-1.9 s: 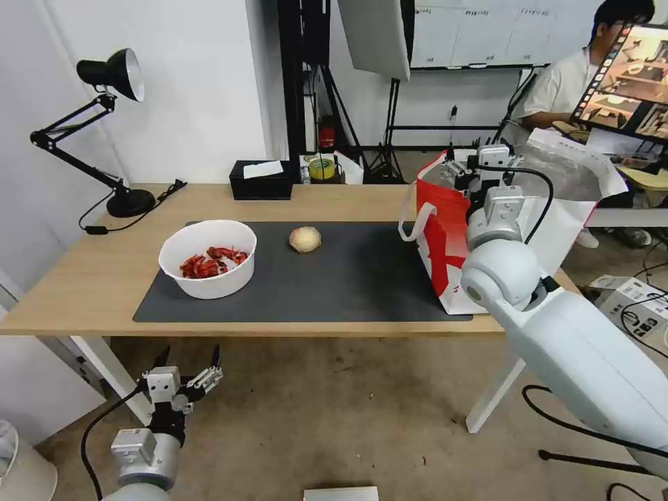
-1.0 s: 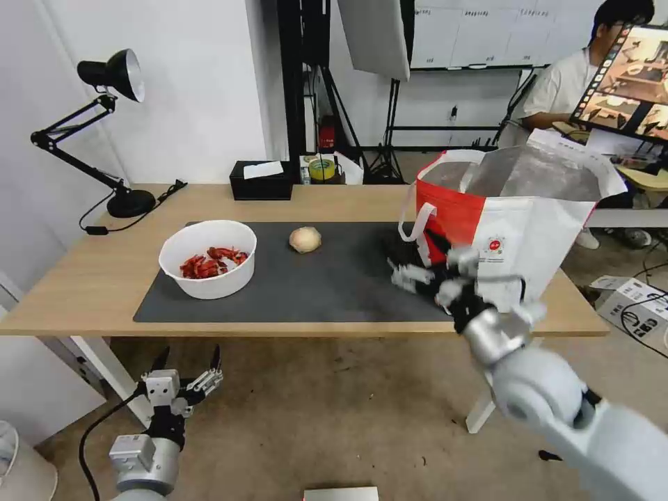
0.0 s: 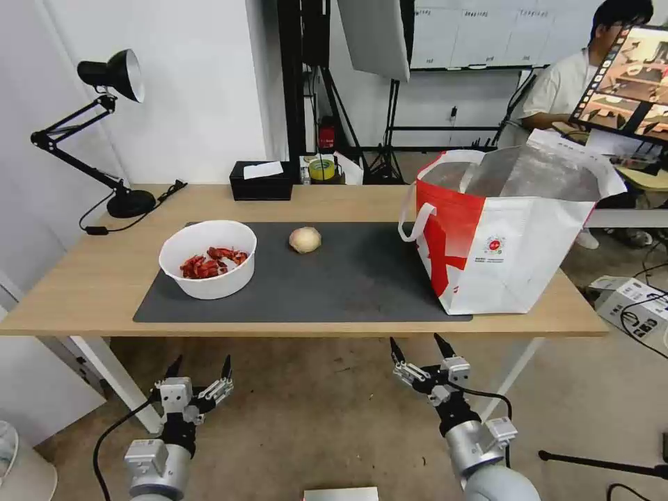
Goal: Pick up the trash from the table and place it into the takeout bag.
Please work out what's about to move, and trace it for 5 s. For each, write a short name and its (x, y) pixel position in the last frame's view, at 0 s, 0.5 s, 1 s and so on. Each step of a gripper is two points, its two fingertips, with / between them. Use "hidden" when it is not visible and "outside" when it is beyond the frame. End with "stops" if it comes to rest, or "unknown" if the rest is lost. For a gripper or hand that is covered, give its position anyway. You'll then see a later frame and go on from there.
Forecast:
round beige bun: (305, 239) (305, 239) (305, 239) (305, 239) (305, 239) (305, 239) (305, 238) (310, 225) (350, 180) (430, 152) (518, 128)
robot's right gripper: (435, 336)/(392, 340) (412, 303)/(371, 311) (370, 237)/(331, 248) (333, 214)/(298, 222) (321, 223)/(288, 234) (320, 229)/(287, 240) (317, 233)/(293, 240) (309, 228)/(302, 231) (341, 189)/(337, 190) (479, 122)/(474, 123) (517, 133)/(510, 133)

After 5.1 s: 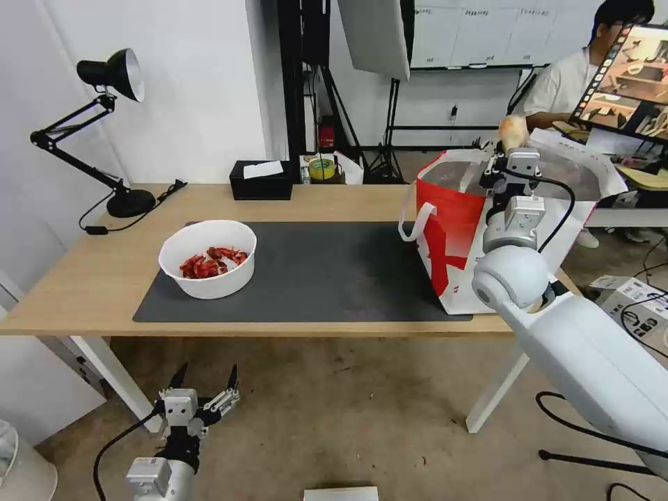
robot's left gripper: (185, 367)/(236, 367) (188, 367)/(239, 367) (189, 365)/(240, 366) (188, 359)/(239, 359) (185, 354)/(237, 353) (188, 355)/(240, 356) (185, 354)/(237, 354) (158, 269)/(210, 271) (135, 245)/(182, 245) (139, 262)/(180, 255) (154, 266)/(192, 256)
robot's right gripper: (518, 137)/(504, 136) (522, 146)/(479, 145) (523, 155)/(467, 155) (505, 147)/(448, 149) (454, 247)/(410, 258) (456, 332)/(413, 338) (449, 343)/(406, 348) stops

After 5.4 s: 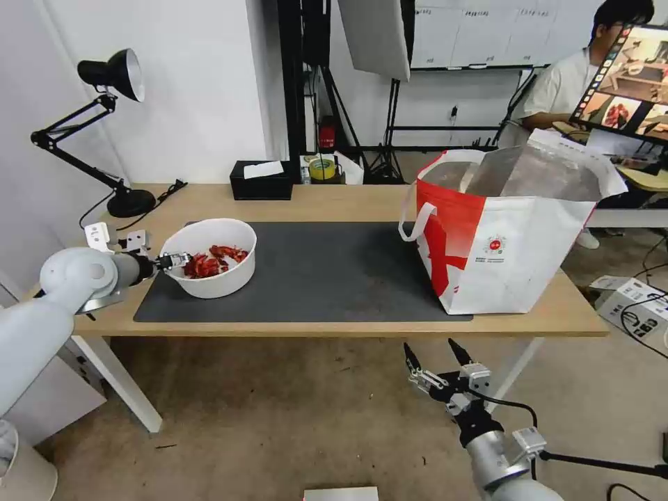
white bowl of crayfish shells: (209, 258) (211, 259) (218, 263) (275, 224) (344, 174) (429, 134) (480, 132) (481, 140) (483, 149) (491, 157) hidden
robot's left gripper: (160, 266)/(192, 257) (173, 263)/(185, 260) (184, 257)/(184, 257) (208, 207)/(208, 207) (301, 152)/(302, 152) (352, 126)/(352, 126) (413, 98)/(413, 98) (421, 110)/(421, 110) (444, 121)/(444, 121) (440, 129)/(441, 129) (432, 120)/(456, 127)

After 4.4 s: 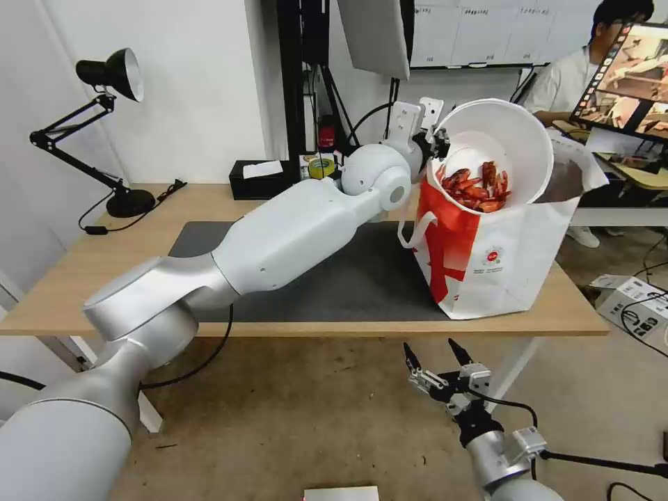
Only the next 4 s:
robot's left gripper: (444, 130)/(444, 130) (434, 121)/(453, 127) (404, 122)/(448, 135) (302, 174)/(344, 185) (209, 228)/(252, 236) (158, 274)/(207, 277) (137, 309)/(189, 306) (127, 335)/(181, 330) (131, 356)/(185, 351)

